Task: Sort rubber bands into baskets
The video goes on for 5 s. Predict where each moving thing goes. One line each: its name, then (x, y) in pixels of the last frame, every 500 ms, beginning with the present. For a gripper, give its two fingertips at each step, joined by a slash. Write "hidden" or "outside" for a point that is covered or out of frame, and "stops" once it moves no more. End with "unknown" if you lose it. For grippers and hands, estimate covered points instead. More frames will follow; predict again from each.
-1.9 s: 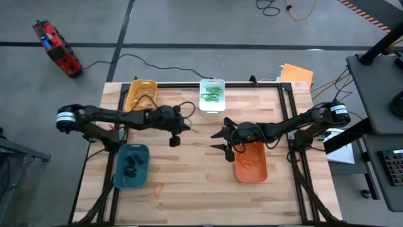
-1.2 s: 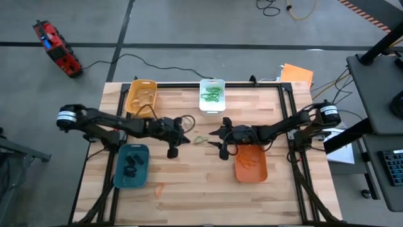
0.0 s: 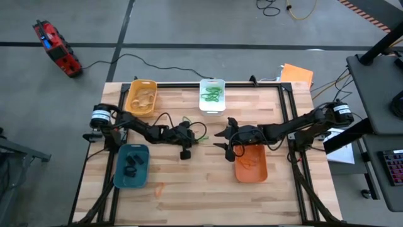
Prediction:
green rubber band: (201, 139) (203, 143) (202, 144) (203, 135) (209, 113) (215, 91) stops
robot's left gripper: (197, 141)/(197, 141) (201, 141)/(201, 141) (201, 141)/(201, 141) (198, 135)/(198, 142) (187, 126)/(188, 135) (186, 128)/(188, 136) (188, 126)/(190, 133) (188, 127)/(189, 135) (188, 123)/(189, 129) (188, 130)/(188, 130) (191, 135)/(191, 135)
robot's right gripper: (213, 144)/(214, 136) (206, 145)/(206, 138) (200, 144)/(200, 139) (203, 137)/(203, 137) (212, 92)/(212, 91) (212, 94)/(215, 89) (215, 133)/(216, 127) (218, 153)/(218, 146) stops

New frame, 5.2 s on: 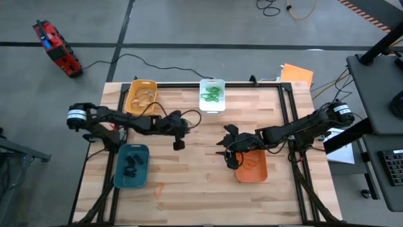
green rubber band: (188, 124) (188, 124) (188, 125) (188, 125) (188, 126) (188, 127) (192, 139) (196, 141) (195, 148) (194, 149) (196, 146)
robot's left gripper: (190, 131)/(190, 132) (188, 128)/(189, 132) (191, 132)/(191, 132) (188, 132)/(188, 133) (185, 128)/(185, 133) (186, 132)/(186, 132) (189, 138)/(189, 138) (191, 143)/(191, 143) (192, 148)/(192, 148) (191, 152)/(191, 152) (190, 149)/(190, 154)
robot's right gripper: (216, 153)/(216, 146) (216, 153)/(216, 146) (216, 153)/(216, 146) (213, 154)/(213, 147) (212, 154)/(212, 147) (212, 154)/(212, 147) (212, 154)/(212, 147) (207, 154)/(207, 147) (195, 154)/(196, 145) (194, 148)/(194, 146) (195, 146)/(195, 146)

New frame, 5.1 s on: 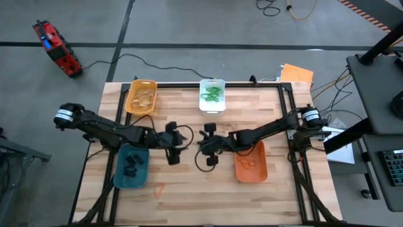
green rubber band: (196, 146) (202, 125) (207, 104) (209, 98) (208, 102) stops
orange rubber band: (159, 190) (159, 190) (159, 190) (159, 190) (159, 190) (159, 190) (159, 190) (159, 190) hidden (193, 192) (187, 178)
robot's left gripper: (189, 142)/(189, 149) (173, 137)/(175, 146) (170, 141)/(173, 151) (161, 163)/(164, 172) (158, 179)/(162, 188) (159, 180)/(163, 189) (158, 179)/(162, 188) (162, 185)/(163, 186) (182, 182)/(182, 182) (196, 190)/(196, 190) (187, 177)/(187, 177)
robot's right gripper: (197, 144)/(197, 144) (208, 104)/(208, 104) (212, 85)/(213, 84) (210, 88)/(213, 83) (211, 120)/(212, 115) (222, 136)/(223, 130) (227, 143)/(228, 138) (226, 143)/(227, 137) (222, 151)/(223, 145) (206, 165)/(206, 159) (191, 178)/(191, 168)

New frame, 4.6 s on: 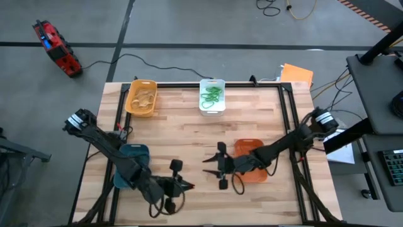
orange rubber band: (193, 189) (186, 176) (185, 173) hidden hidden hidden hidden (244, 158) stops
robot's left gripper: (195, 187)/(195, 187) (186, 174)/(186, 174) (186, 173)/(186, 173) (186, 168)/(186, 173) (184, 164)/(185, 175) (183, 162)/(184, 173) (183, 162)/(184, 173) (184, 163)/(185, 174) (189, 138)/(187, 149) (151, 124)/(149, 136) (151, 126)/(149, 137)
robot's right gripper: (203, 169)/(203, 162) (189, 180)/(188, 169) (183, 174)/(184, 165) (184, 169)/(184, 169) (212, 155)/(212, 155) (245, 144)/(245, 144) (249, 148)/(251, 144) (218, 157)/(220, 149) (212, 149)/(210, 140) (240, 142)/(238, 133) (251, 140)/(250, 132)

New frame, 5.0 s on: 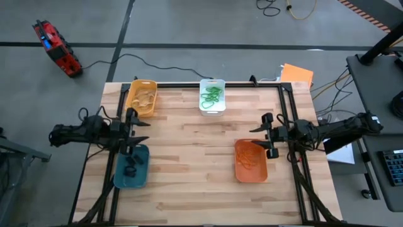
robot's left gripper: (151, 126)/(149, 137) (158, 131)/(157, 141) (160, 132)/(159, 142) (160, 131)/(159, 141) (160, 132)/(160, 141) stops
robot's right gripper: (251, 140)/(250, 132) (252, 141)/(251, 132) (249, 144)/(247, 136) (248, 146)/(247, 138) (248, 146)/(247, 138) (252, 148)/(250, 141) (256, 143)/(254, 137) (266, 159)/(260, 153) (277, 169)/(269, 163) stops

